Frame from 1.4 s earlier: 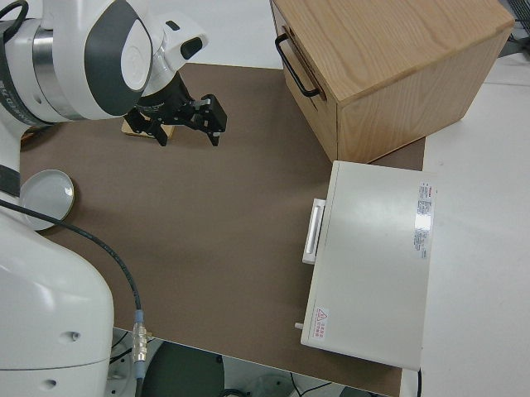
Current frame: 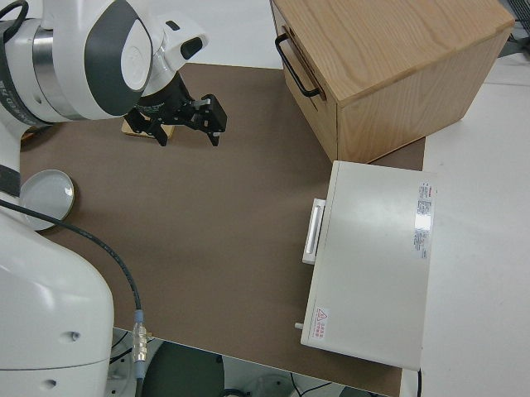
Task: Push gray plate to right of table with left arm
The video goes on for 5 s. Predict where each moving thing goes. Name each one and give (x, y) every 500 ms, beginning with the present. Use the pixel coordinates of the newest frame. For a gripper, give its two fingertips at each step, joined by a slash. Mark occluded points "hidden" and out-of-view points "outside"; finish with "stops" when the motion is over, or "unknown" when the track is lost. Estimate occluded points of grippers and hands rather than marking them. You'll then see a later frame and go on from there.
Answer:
gray plate: (46, 200) (46, 200) (46, 200) (46, 200) (46, 201) (50, 204) (85, 209) (120, 215) (154, 220) (185, 222) (201, 223)
left gripper: outside outside outside outside (30, 205)/(19, 208) (27, 204)/(24, 206) (61, 209)/(58, 211) (95, 215)/(92, 217) (128, 220)/(125, 222) (157, 223)/(154, 225) (171, 220)/(168, 222)

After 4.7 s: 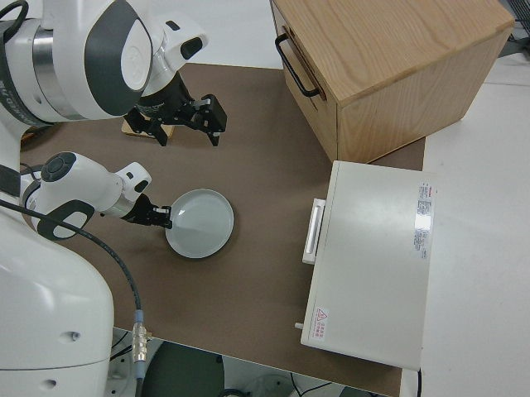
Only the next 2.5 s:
left gripper: (171, 224)/(168, 227) (172, 217)/(168, 218) (174, 210)/(168, 209) (127, 193)/(112, 190) (72, 174)/(47, 170) outside

